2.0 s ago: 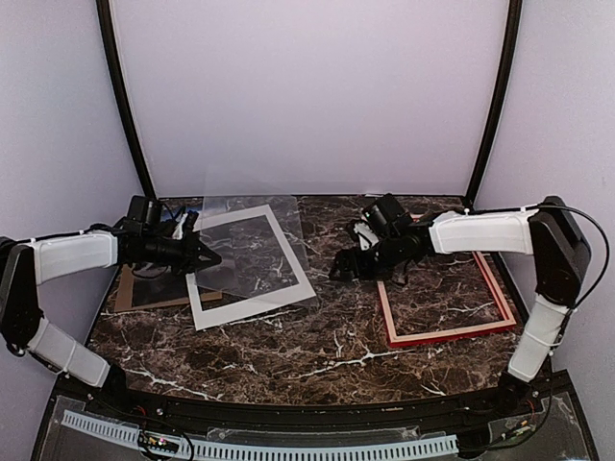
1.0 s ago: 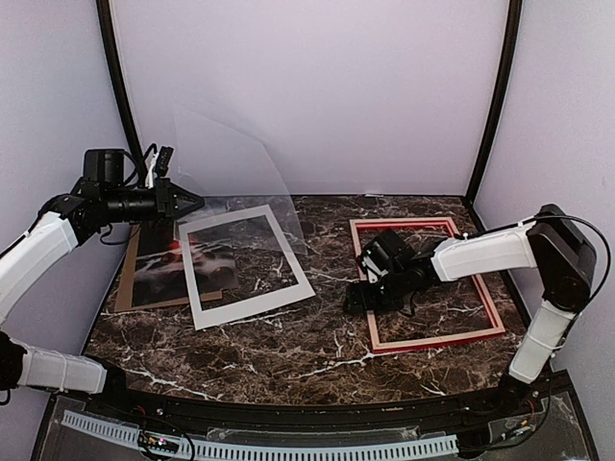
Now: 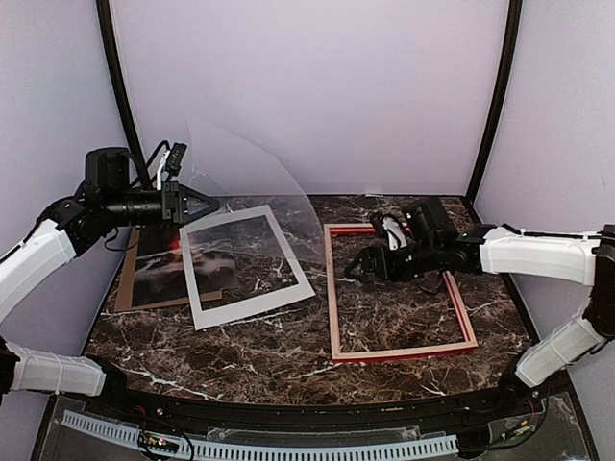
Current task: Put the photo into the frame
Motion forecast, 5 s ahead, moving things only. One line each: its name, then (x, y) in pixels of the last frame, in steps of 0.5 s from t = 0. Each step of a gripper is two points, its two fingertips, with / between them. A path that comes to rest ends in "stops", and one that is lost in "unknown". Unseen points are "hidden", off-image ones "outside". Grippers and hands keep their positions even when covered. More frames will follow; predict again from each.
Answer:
clear acrylic sheet: (248, 199) (303, 241) (309, 280) (309, 282) (307, 282) (308, 281) (310, 280) (313, 276) (317, 273) (323, 271) (353, 253)
robot's left gripper: (218, 206)/(218, 206) (270, 266)/(271, 266) (271, 312)/(272, 311) (265, 320)/(265, 319) (265, 320)/(265, 319) (264, 321)/(264, 321) (264, 322)/(265, 321) (268, 317)/(269, 316) (269, 318)/(270, 318) (278, 318)/(279, 318) (280, 319)/(286, 313)
robot's right gripper: (346, 274)/(374, 274) (391, 243)/(414, 254) (382, 280)/(404, 293) (366, 291)/(382, 302) (358, 298)/(367, 307) (358, 296)/(363, 301) (356, 288)/(360, 292) (358, 281)/(361, 284) (361, 280)/(362, 281) (368, 277)/(368, 278) (378, 260)/(378, 260)

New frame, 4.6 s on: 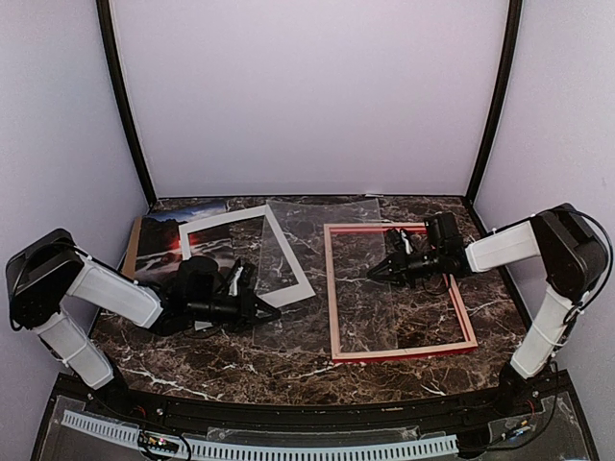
clear acrylic sheet: (325, 270) (363, 246) (401, 223) (424, 206) (428, 203) (417, 215) (398, 236) (374, 254) (343, 270) (347, 298) (351, 299)
red wooden picture frame: (390, 286) (390, 286) (390, 286) (390, 286) (387, 286) (378, 290) (364, 298) (355, 303) stops
white mat board: (240, 262) (240, 262) (240, 262) (240, 262) (240, 262) (235, 263) (227, 264) (221, 264) stops
robot's left gripper: (280, 316)/(280, 316) (281, 317)/(291, 310) (290, 291)/(309, 288) (317, 291)/(340, 293) (320, 287)/(333, 289) (300, 292)/(310, 293) (284, 300)/(294, 301) (272, 302)/(293, 303) (225, 256)/(249, 253) (219, 258)/(250, 257) (221, 262)/(253, 262)
robot's right gripper: (369, 275)/(369, 275) (387, 250)/(388, 250) (435, 210)/(436, 210) (467, 190)/(467, 191) (467, 190)/(467, 190) (460, 205)/(460, 205) (437, 222)/(437, 222) (413, 236)/(414, 237) (380, 244)/(381, 244) (384, 296)/(384, 296) (389, 296)/(390, 296)

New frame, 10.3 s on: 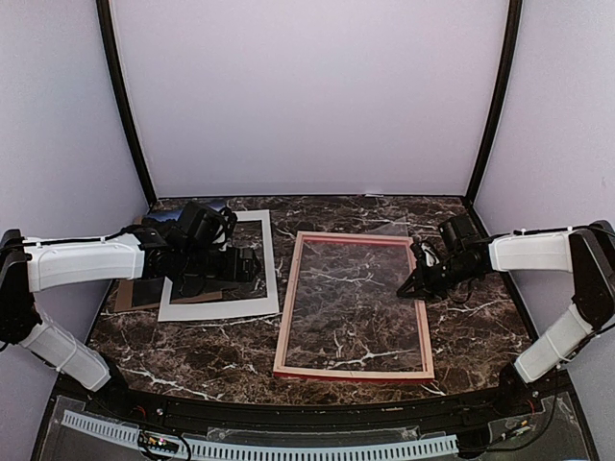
robot's left gripper: (227, 267)/(260, 268) (228, 268)/(261, 269) (232, 272)/(265, 274) (240, 283)/(273, 287) (252, 290)/(285, 296) (255, 293)/(288, 300) (270, 288)/(302, 295) (282, 283)/(313, 291) (265, 276)/(298, 286) (235, 261)/(269, 265) (207, 263)/(241, 263)
robot's right gripper: (399, 294)/(399, 294) (399, 294)/(399, 294) (397, 294)/(401, 296) (395, 294)/(404, 300) (396, 296)/(399, 298) (392, 294)/(398, 299) (392, 291)/(404, 299) (406, 287)/(422, 292) (411, 291)/(424, 294) (411, 296)/(420, 298) (420, 286)/(428, 286)

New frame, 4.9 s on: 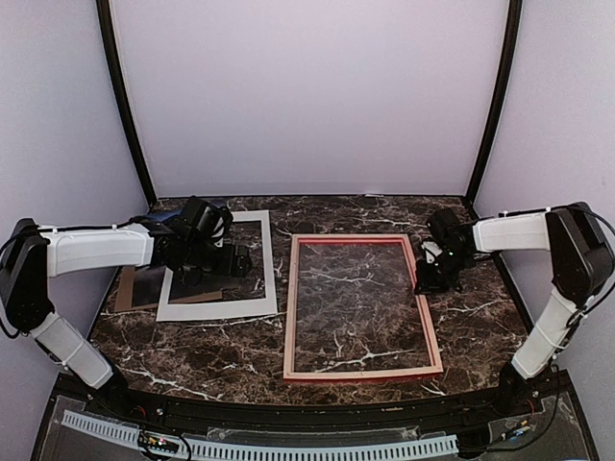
robot's left gripper: (217, 264)/(250, 266) (174, 263)/(206, 255) (156, 272)/(182, 259) (157, 272)/(181, 260) (165, 270)/(184, 259) (172, 273)/(188, 260) (175, 275)/(190, 264) (179, 279)/(191, 275) (179, 280)/(185, 279) stops
robot's right gripper: (417, 291)/(424, 292) (417, 266)/(436, 266) (305, 246)/(326, 242) (262, 277)/(281, 273) (259, 280)/(278, 278) (258, 279)/(277, 278) (259, 279)/(277, 278) (259, 279)/(276, 278) (259, 279)/(276, 278) (272, 279)/(291, 278) (274, 264)/(293, 265)

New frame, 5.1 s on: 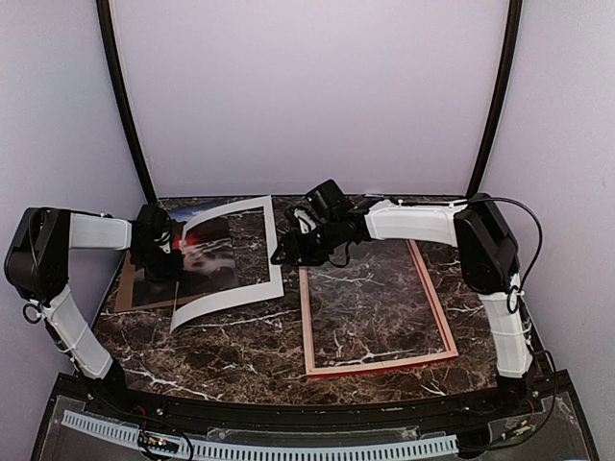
white mat board: (226, 255) (226, 253) (234, 258) (255, 274) (335, 288) (377, 294) (372, 298) (371, 294) stops
robot's left gripper: (179, 279)/(182, 278) (181, 280)/(184, 279) (180, 279)/(184, 278) (168, 254)/(190, 246) (167, 243)/(192, 234) (170, 242)/(195, 234) (170, 242)/(195, 234) (169, 243)/(197, 233) (171, 244)/(200, 234) stops
robot's right gripper: (273, 262)/(291, 264) (268, 261)/(278, 265) (271, 257)/(272, 257) (291, 262)/(292, 262) (388, 278)/(388, 278) (434, 292)/(435, 292) (430, 298)/(431, 297) (429, 292)/(430, 292) (426, 292)/(427, 292) stops

